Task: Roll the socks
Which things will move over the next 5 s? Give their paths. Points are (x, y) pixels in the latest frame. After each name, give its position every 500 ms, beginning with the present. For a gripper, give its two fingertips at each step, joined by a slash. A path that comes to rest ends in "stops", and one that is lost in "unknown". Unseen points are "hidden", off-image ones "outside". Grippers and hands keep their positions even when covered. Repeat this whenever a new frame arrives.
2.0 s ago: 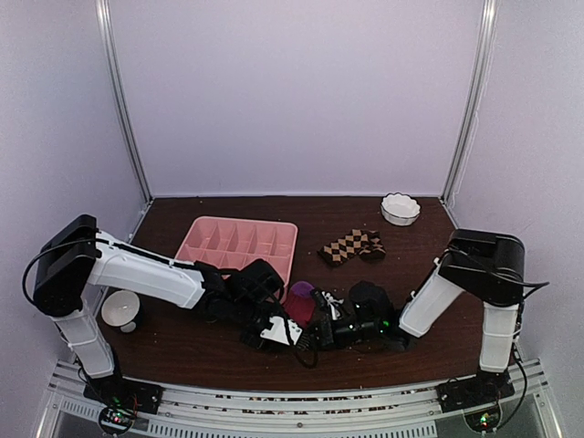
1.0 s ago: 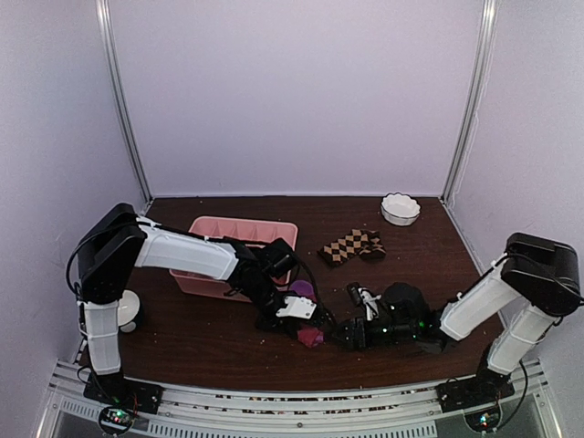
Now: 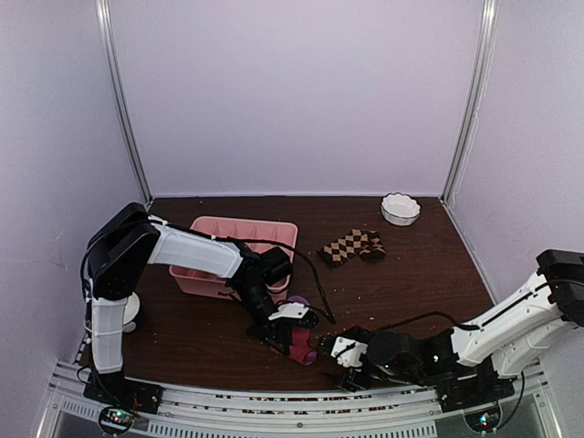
red and purple sock: (299, 339) (298, 337) (296, 335) (293, 332) (291, 330) (287, 334) (286, 338) (283, 338) stops
left gripper: (287, 355)/(292, 349) (286, 356)/(291, 349) (283, 358)/(293, 348) (277, 351)/(291, 335) (269, 349)/(284, 335) (266, 356)/(282, 343) (267, 349)/(292, 336) (263, 343)/(291, 326) (256, 360)/(288, 340) (266, 359)/(289, 345) (275, 351)/(282, 343)
right gripper: (333, 358)/(334, 337) (309, 360)/(313, 345) (294, 361)/(299, 350) (289, 359)/(295, 349) (284, 357)/(290, 347) (280, 360)/(285, 353) (279, 363)/(283, 357) (281, 362)/(285, 357) (287, 358)/(290, 354) (287, 358)/(291, 353) (294, 358)/(297, 352)

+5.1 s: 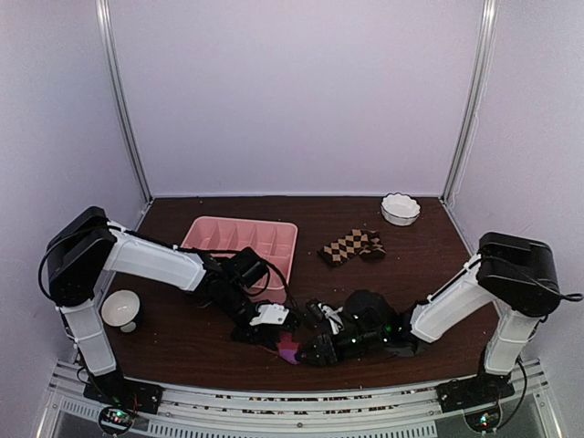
left gripper: (276, 349)/(281, 342) (276, 349)/(280, 341) (276, 349)/(280, 341) (276, 349)/(280, 341) (273, 348)/(280, 337) (265, 346)/(279, 325) (262, 347)/(277, 323) (267, 347)/(283, 324) (264, 347)/(284, 327) stops
right gripper: (295, 358)/(298, 352) (325, 352)/(332, 348) (331, 346)/(341, 338) (302, 354)/(304, 329) (291, 356)/(293, 342) (289, 359)/(296, 349) (288, 362)/(297, 353) (283, 364)/(292, 355) (274, 361)/(279, 353) (271, 368)/(276, 363) (270, 369)/(275, 363)

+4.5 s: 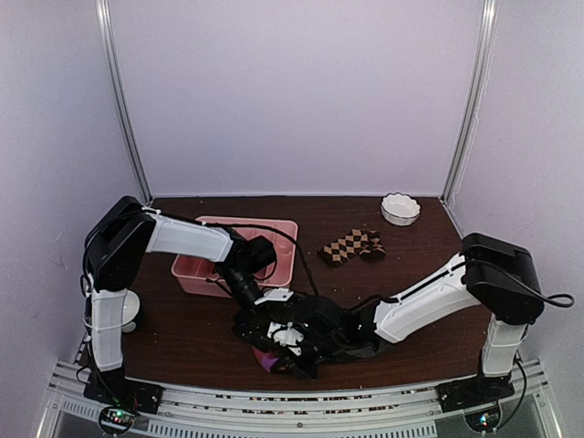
left gripper: (266, 350)/(280, 333) (266, 348)/(284, 329) (260, 344)/(280, 321) (249, 355)/(275, 328) (254, 364)/(278, 341) (264, 352)/(278, 339) (269, 346)/(275, 335) (267, 345)/(273, 335) (265, 344)/(270, 336) stops
right gripper: (271, 369)/(276, 363) (270, 369)/(274, 363) (270, 366)/(274, 360) (271, 359)/(275, 353) (271, 355)/(276, 348) (277, 353)/(281, 346) (292, 351)/(298, 340) (305, 354)/(317, 333) (317, 358)/(337, 327) (310, 360)/(323, 329) (277, 357)/(286, 327)

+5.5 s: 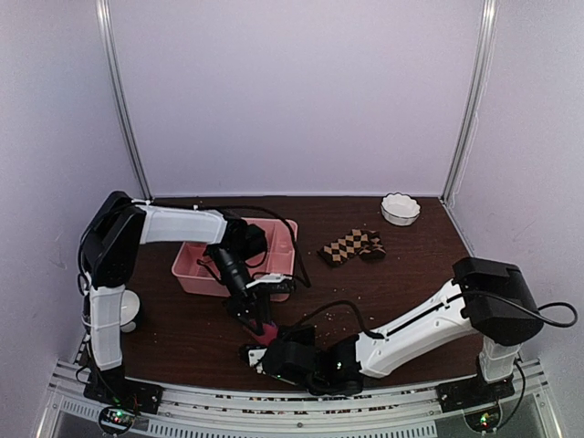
red and purple sock: (263, 334) (261, 271) (258, 230) (256, 217) (240, 210) (228, 215) (225, 222) (214, 226) (239, 204) (219, 217) (209, 231)
left gripper: (259, 334)/(268, 324) (237, 241)/(248, 213) (212, 202)/(224, 185) (231, 227)/(241, 206) (229, 221)/(235, 197) (232, 220)/(227, 196) (229, 227)/(223, 198) (224, 242)/(236, 202) (218, 240)/(226, 194) (216, 218)/(236, 194) (209, 221)/(232, 196)
right gripper: (263, 346)/(274, 333) (259, 284)/(271, 275) (260, 248)/(272, 239) (257, 238)/(268, 229) (245, 232)/(257, 222) (234, 233)/(246, 221) (238, 241)/(245, 223) (224, 252)/(235, 228) (251, 231)/(260, 211) (232, 242)/(243, 222) (225, 252)/(235, 230)

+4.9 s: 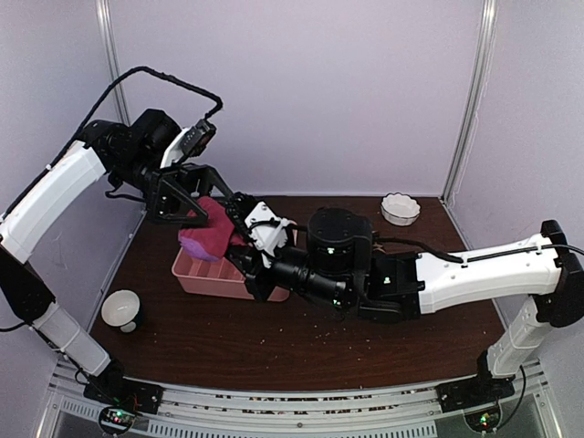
red and purple sock: (209, 230) (209, 234) (213, 228) (215, 227) (218, 229) (220, 226) (218, 222) (219, 220) (219, 223) (218, 230) (216, 244)
left gripper: (207, 220)/(233, 195) (219, 228)/(229, 202) (217, 227)/(216, 200) (215, 227)/(207, 200) (216, 229)/(206, 200) (221, 226)/(208, 197) (219, 225)/(207, 196) (218, 225)/(208, 194) (209, 233)/(212, 192) (190, 245)/(207, 193) (184, 258)/(207, 202)
right gripper: (224, 252)/(235, 230) (226, 255)/(236, 233) (228, 249)/(238, 230) (222, 250)/(242, 228) (218, 262)/(248, 232) (223, 259)/(250, 224) (220, 241)/(251, 219) (223, 236)/(251, 218) (224, 235)/(250, 223) (224, 239)/(242, 231) (223, 249)/(234, 243)

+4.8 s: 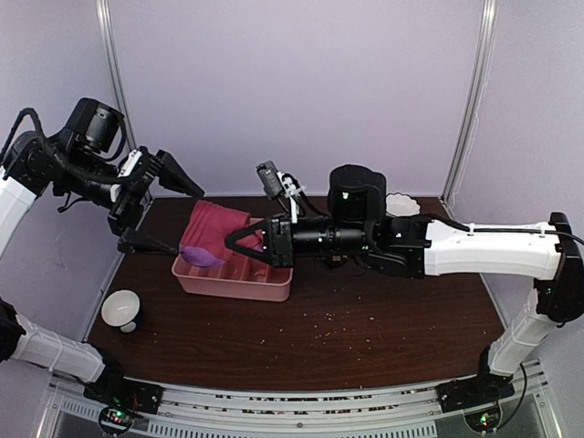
red and purple sock: (217, 235) (215, 253) (213, 252) (207, 247) (211, 229) (224, 227) (225, 243) (219, 246) stops
left gripper: (178, 252)/(203, 194) (192, 265)/(211, 214) (198, 265)/(215, 233) (201, 263)/(217, 231) (205, 245)/(218, 213) (222, 241)/(224, 209) (227, 255)/(226, 229) (221, 257)/(221, 230) (216, 258)/(217, 231) stops
right gripper: (224, 241)/(236, 235) (220, 258)/(230, 250) (214, 258)/(223, 252) (206, 256)/(214, 251) (210, 247)/(220, 243) (229, 252)/(249, 229) (237, 263)/(265, 218) (225, 256)/(248, 221) (211, 247)/(229, 221) (202, 254)/(223, 222) (211, 252)/(235, 227)

